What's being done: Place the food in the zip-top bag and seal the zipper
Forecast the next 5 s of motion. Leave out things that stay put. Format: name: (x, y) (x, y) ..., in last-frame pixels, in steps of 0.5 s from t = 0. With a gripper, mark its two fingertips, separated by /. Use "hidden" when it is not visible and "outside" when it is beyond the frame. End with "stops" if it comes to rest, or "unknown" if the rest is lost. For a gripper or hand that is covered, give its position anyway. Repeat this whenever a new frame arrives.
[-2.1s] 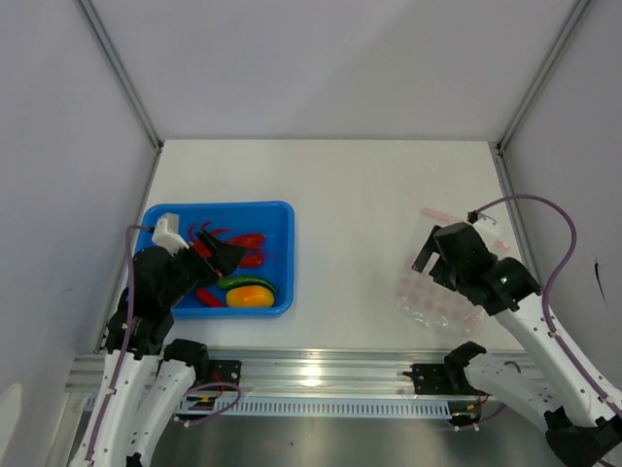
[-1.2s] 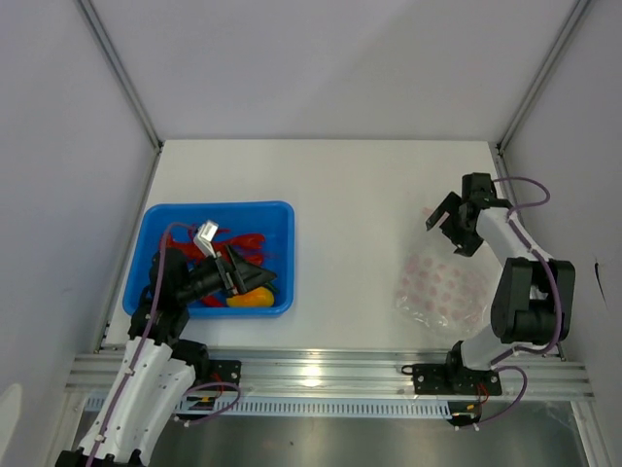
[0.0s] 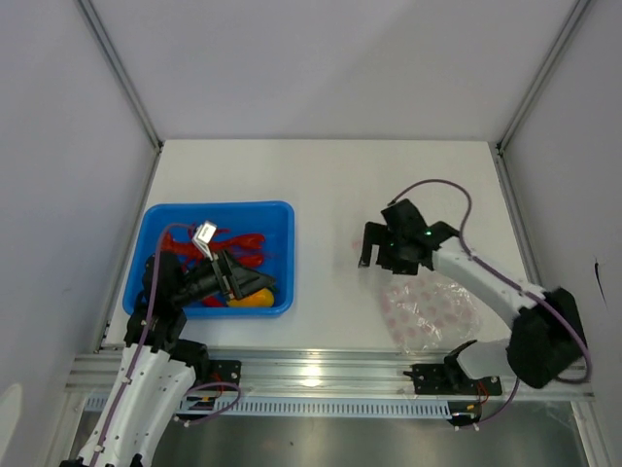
clear zip-top bag with pink dots: (415, 290) (413, 289) (413, 289) (413, 289) (414, 301) (405, 285) (394, 274) (379, 293) (375, 289) (375, 280) (383, 272)
robot's left gripper: (264, 277)/(275, 277) (265, 274)/(275, 274) (264, 276)/(275, 276) (264, 276)/(275, 276) (265, 276)/(275, 277) (268, 276)/(276, 277) (290, 283)/(300, 285) (318, 292)/(331, 293) (327, 288)/(338, 288) (332, 288)/(332, 288) (329, 281)/(333, 281)
robot's right gripper: (361, 264)/(392, 271) (396, 197)/(425, 215) (392, 211)/(416, 224) (396, 231)/(414, 241) (408, 252)/(412, 254) (388, 235)/(388, 235) (360, 256)/(360, 256) (346, 279)/(346, 279) (342, 277)/(342, 277) (378, 254)/(378, 254) (402, 248)/(402, 248)

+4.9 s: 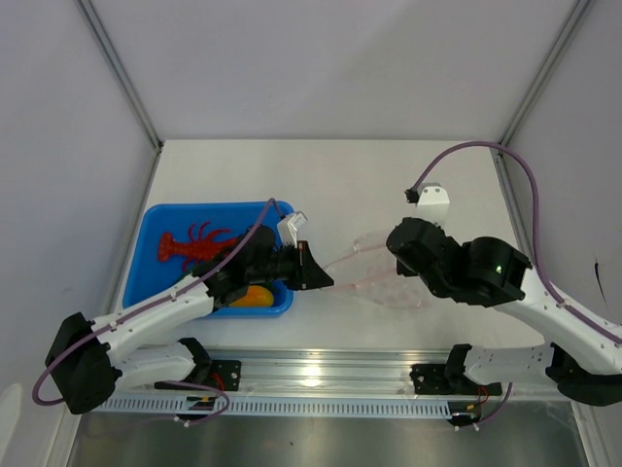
clear zip-top bag with pink dots: (382, 271) (390, 274) (395, 272) (398, 269) (398, 269) (398, 269) (400, 268) (401, 268) (401, 269) (399, 271) (395, 273)
red toy lobster: (214, 249) (214, 249) (214, 249) (214, 249) (214, 249) (213, 249) (207, 251) (195, 256) (204, 264) stops
yellow-orange toy mango: (250, 297) (250, 297) (250, 297) (250, 297) (250, 297) (249, 297) (247, 297) (242, 299) (262, 285) stops
green toy chili pepper: (247, 282) (247, 282) (247, 282) (247, 282) (247, 282) (246, 282) (242, 286) (235, 294) (228, 294) stops
dark green toy cucumber: (183, 286) hidden (183, 286) (183, 286) (183, 286) (182, 286) (178, 284) (172, 280) (163, 283) (180, 291) (182, 294)
red toy chili pepper: hidden hidden (209, 298) (209, 298) (209, 298) (209, 298) (205, 299) (197, 302) (198, 305) (209, 305) (208, 305)
robot's left gripper: (330, 281)/(332, 281) (302, 256)/(325, 263) (212, 216)/(241, 199) (182, 234)/(205, 210) (168, 252)/(186, 227) (163, 265)/(178, 240) (166, 257)/(179, 235) (175, 247)/(179, 241) (179, 246)/(179, 246) (163, 243)/(178, 218) (167, 264)/(181, 240)
robot's right gripper: (402, 248)/(402, 248) (390, 252)/(390, 252) (381, 251)/(381, 251) (386, 248)/(386, 248) (381, 249)/(381, 249) (384, 250)/(384, 250) (383, 250)/(383, 250) (385, 248)/(385, 248) (385, 249)/(385, 249) (382, 251)/(382, 251) (377, 256)/(377, 256)

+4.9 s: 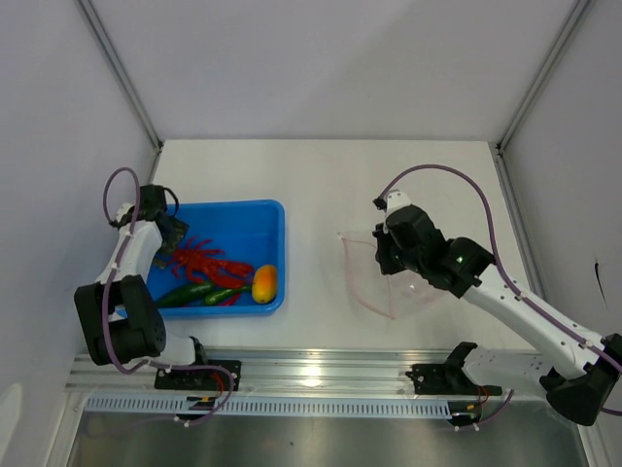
red toy lobster: (207, 264) (205, 268) (224, 262) (230, 255) stops
dark green toy cucumber: (183, 294) (178, 297) (180, 291) (179, 287) (180, 286) (180, 286) (180, 286) (180, 286) (179, 284) stops
red toy chili pepper: (209, 305) (204, 305) (198, 303) (197, 299) (196, 299) (196, 299) (196, 299) (196, 299) (196, 297) stops
robot's left gripper: (166, 263)/(180, 239) (162, 268)/(176, 246) (197, 261)/(211, 245) (211, 257)/(219, 243) (215, 253)/(217, 249) (194, 249)/(201, 235) (162, 239)/(180, 222) (185, 238)/(203, 228) (186, 237)/(205, 228) (185, 237)/(208, 226) (191, 237)/(212, 225)

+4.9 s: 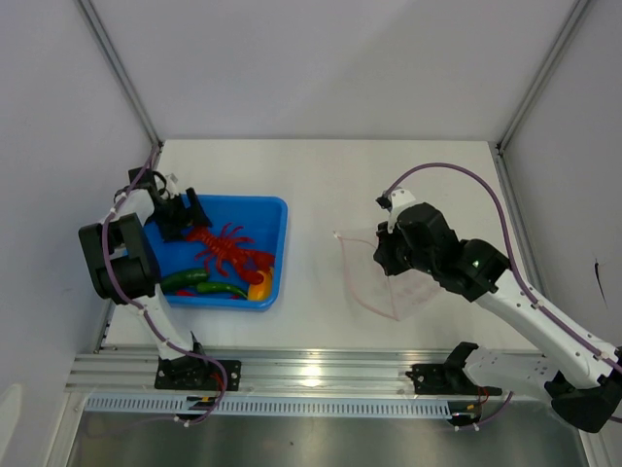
clear zip-top bag with pink dots: (394, 273) (392, 274) (391, 275) (384, 278) (383, 277) stops
red toy lobster: (229, 252) (233, 256) (237, 260) (237, 260) (237, 260) (237, 260) (238, 260) (239, 258) (233, 250) (225, 231) (218, 216)
robot's left gripper: (188, 238)/(211, 226) (206, 234)/(214, 228) (203, 237)/(214, 228) (210, 251)/(227, 231) (214, 255)/(224, 235) (218, 252)/(228, 233) (223, 251)/(234, 236) (222, 249)/(229, 239) (207, 229)/(215, 219) (188, 215)/(196, 205) (177, 195)/(186, 186)
robot's right gripper: (375, 256)/(375, 256) (374, 257)/(374, 257) (373, 257)/(373, 257) (367, 261)/(367, 261) (367, 259)/(367, 259) (367, 259)/(367, 259) (368, 258)/(368, 258) (368, 258)/(368, 258) (368, 259)/(368, 259) (364, 261)/(364, 261) (358, 256)/(358, 256)

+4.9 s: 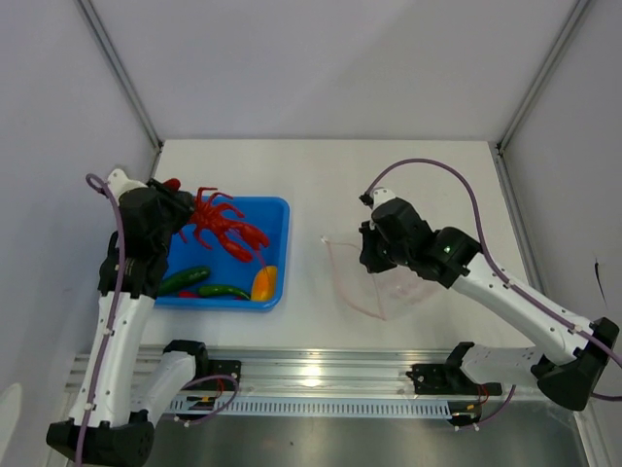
clear zip-top bag with pink dots: (380, 275) (372, 276) (364, 279) (351, 280) (339, 279) (332, 273) (332, 275) (334, 280) (334, 279) stops
red toy lobster: (217, 221) (223, 199) (246, 209) (271, 228) (282, 233) (295, 240) (305, 238) (305, 234) (307, 238) (310, 243) (313, 246)
robot's left gripper: (179, 203)/(188, 194) (185, 175)/(194, 171) (220, 177)/(225, 182) (247, 195)/(249, 203) (260, 200)/(264, 208) (279, 211)/(284, 220) (292, 211)/(299, 220) (289, 204)/(297, 215) (300, 212)/(307, 223) (295, 214)/(302, 226) (305, 220)/(311, 233)
robot's right gripper: (361, 259)/(361, 259) (352, 255)/(352, 255) (340, 262)/(340, 262) (332, 259)/(332, 259) (327, 255)/(327, 255) (329, 247)/(329, 247) (331, 247)/(331, 247) (333, 252)/(333, 252) (331, 251)/(331, 251) stops

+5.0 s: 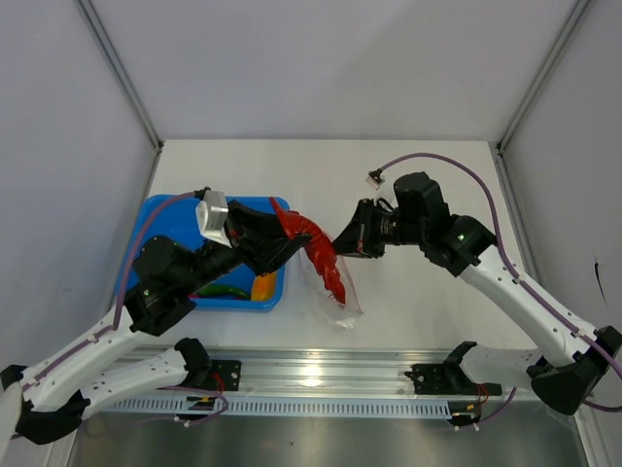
clear zip-top bag with pink dots: (330, 276) (329, 278) (327, 278) (320, 286) (317, 290) (318, 288) (334, 268) (347, 257) (350, 259) (358, 273) (365, 293)
red toy lobster: (313, 246) (320, 252) (319, 251) (316, 264) (315, 270) (316, 272) (336, 264) (350, 261) (353, 266) (360, 278) (368, 296)
robot's left gripper: (305, 220)/(311, 233) (312, 228)/(318, 241) (312, 225)/(318, 237) (317, 231)/(325, 241) (313, 230)/(322, 240) (316, 242)/(325, 252) (303, 235)/(325, 265) (287, 216)/(313, 234) (325, 250)/(340, 258) (333, 247)/(348, 254) (323, 277)/(327, 280)
robot's right gripper: (327, 250)/(327, 250) (326, 251)/(326, 251) (326, 251)/(326, 251) (326, 249)/(326, 249) (326, 248)/(326, 248) (330, 243)/(330, 243) (340, 227)/(340, 227) (352, 228)/(352, 228) (358, 226)/(358, 226) (365, 234)/(365, 234) (376, 285)/(376, 285)

